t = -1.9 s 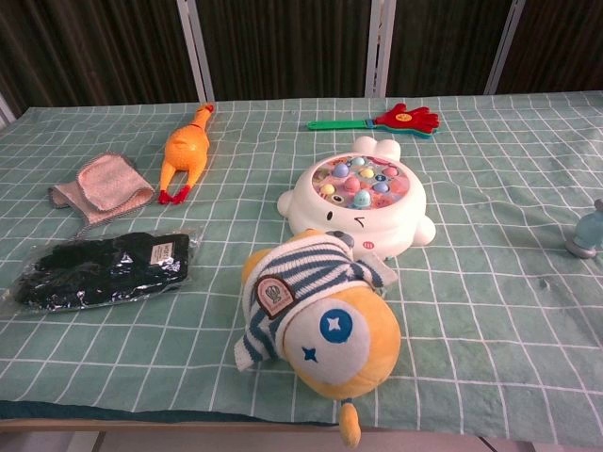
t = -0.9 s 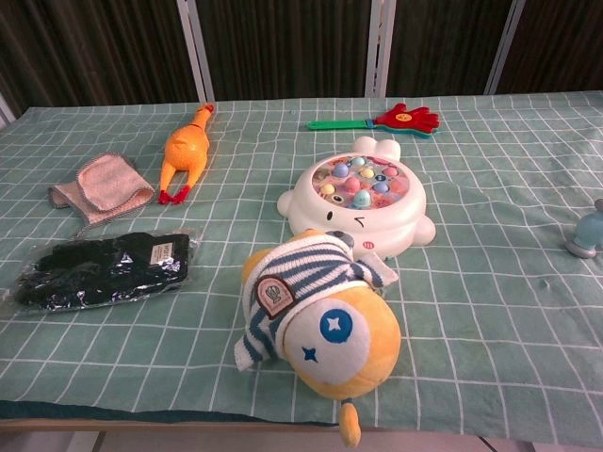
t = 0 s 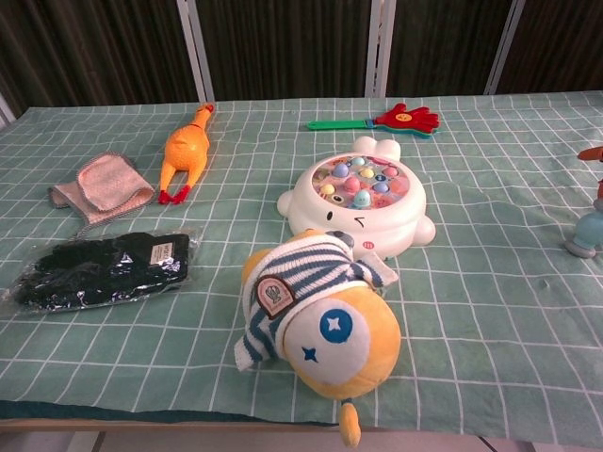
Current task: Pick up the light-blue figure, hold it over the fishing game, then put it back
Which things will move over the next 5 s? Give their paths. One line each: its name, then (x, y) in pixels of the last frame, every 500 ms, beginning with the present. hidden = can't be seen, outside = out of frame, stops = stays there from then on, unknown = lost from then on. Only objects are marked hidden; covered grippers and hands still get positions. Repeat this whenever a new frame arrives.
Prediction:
light-blue toy hammer: (592, 231) (592, 231) (592, 231) (592, 231) (592, 228) (594, 230) (594, 231) (593, 235) (593, 236) (592, 237) (594, 175)
robot's right hand: outside outside (597, 200) (601, 199) (601, 197) outside outside outside outside outside outside

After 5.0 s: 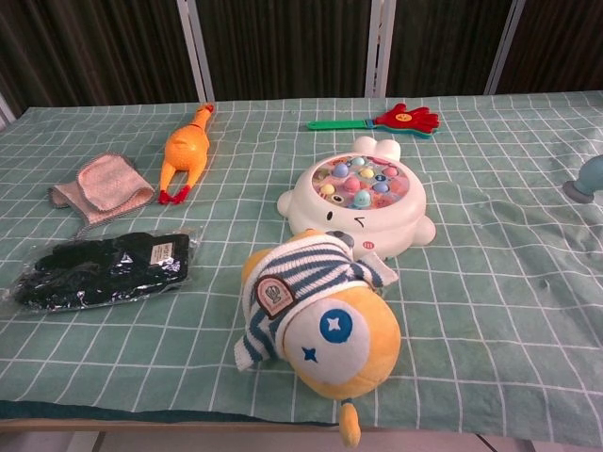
light-blue toy hammer: (594, 175) (521, 113) (424, 118) (386, 146) (395, 164) (396, 166) (389, 161) (384, 155) (380, 137) (373, 139) (371, 145)
robot's right hand: outside (539, 92) (403, 104) (390, 132) (394, 153) (397, 146) (388, 134) (388, 148) (381, 114) (370, 129) (374, 132)

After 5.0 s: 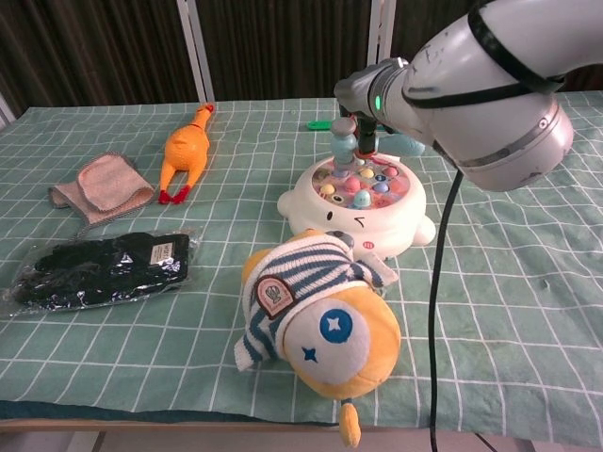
light-blue toy hammer: (371, 145) (437, 112) (556, 165) (563, 191) (568, 207) (572, 206) (574, 203) stops
robot's right hand: (374, 132) (441, 100) (568, 159) (584, 211) (583, 211) (588, 210) (586, 209) (585, 206) (590, 207) stops

